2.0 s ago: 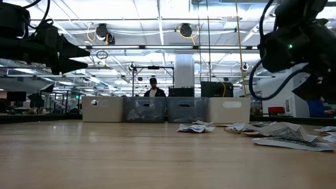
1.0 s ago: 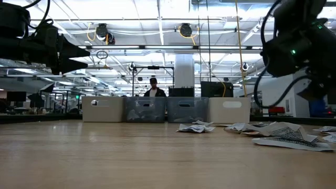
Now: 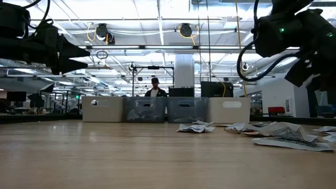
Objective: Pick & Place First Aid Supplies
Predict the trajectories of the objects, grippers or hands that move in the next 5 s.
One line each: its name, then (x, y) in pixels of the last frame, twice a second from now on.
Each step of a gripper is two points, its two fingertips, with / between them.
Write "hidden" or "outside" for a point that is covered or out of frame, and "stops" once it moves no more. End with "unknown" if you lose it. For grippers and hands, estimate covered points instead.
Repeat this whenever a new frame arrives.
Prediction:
small tan bandage packet: hidden hidden hidden hidden hidden (321, 77) (273, 81) (216, 88) (194, 91) hidden hidden
robot's right gripper: outside outside outside outside outside (321, 61)/(321, 61) (276, 77)/(276, 77) (215, 84)/(215, 84) (196, 90)/(196, 90) (186, 105)/(187, 105) (182, 104)/(188, 106)

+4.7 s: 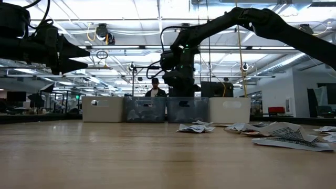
white gauze packet: (331, 133) (331, 133) (331, 133) (331, 133) (331, 133) (331, 133) (331, 133) (328, 128) (325, 121) (324, 98) (310, 67)
robot's right gripper: (184, 105)/(186, 105) (183, 101)/(189, 103) (183, 85)/(192, 86) (187, 83)/(198, 82) (228, 82)/(241, 82) (301, 86)/(320, 85) (318, 98)/outside (328, 131)/outside outside (330, 100)/(330, 100) (328, 60)/(328, 60)

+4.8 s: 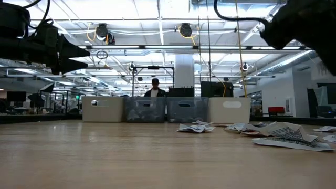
white gauze packet: (325, 71) (287, 62) (237, 74) (205, 82) (193, 91) hidden hidden hidden hidden hidden hidden
robot's right gripper: (331, 70)/(331, 70) (284, 66)/(284, 66) (237, 77)/(237, 77) (205, 84)/(205, 84) (194, 95)/(194, 95) (188, 104)/(189, 104) (186, 103)/(191, 104) (191, 90)/(192, 91) (187, 84)/(187, 85) (194, 65)/(189, 69) (240, 53)/(230, 60)

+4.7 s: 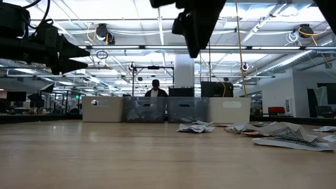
crumpled white printed packet: (331, 139) (331, 139) (331, 139) (331, 139) (328, 137) (326, 113) (312, 66) (266, 58) (217, 77) (190, 88) (186, 92)
robot's right gripper: (206, 54)/(198, 60) (271, 63)/(259, 69) (327, 75)/(308, 79) outside/(330, 121) outside outside (315, 58)/(315, 58) (269, 55)/(269, 55) (214, 77)/(214, 77) (196, 89)/(196, 89) (187, 101)/(187, 101)

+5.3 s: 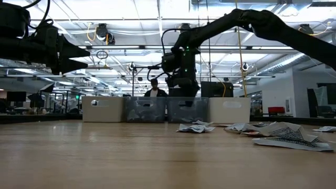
robot's right gripper: (192, 107)/(192, 106) (190, 98)/(193, 97) (187, 76)/(193, 76) (197, 76)/(203, 77) (248, 80)/(247, 81) (253, 75)/(249, 78) (249, 74)/(247, 79) (229, 85)/(232, 87) (217, 108)/(223, 107) (231, 126)/(235, 123) (234, 125)/(234, 125)

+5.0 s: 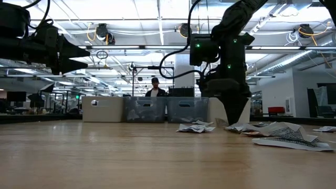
flat beige bandage packet: (226, 123) (235, 83) (207, 68) (188, 84) hidden hidden hidden hidden hidden hidden hidden
robot's right gripper: (234, 125)/(234, 125) (247, 84)/(247, 84) (212, 65)/(212, 65) (193, 81)/(193, 81) (196, 107)/(196, 107) (191, 104)/(192, 103) (186, 94)/(188, 93) (179, 69)/(180, 68) (178, 64)/(179, 63) (189, 67)/(191, 66) (205, 74)/(207, 74)

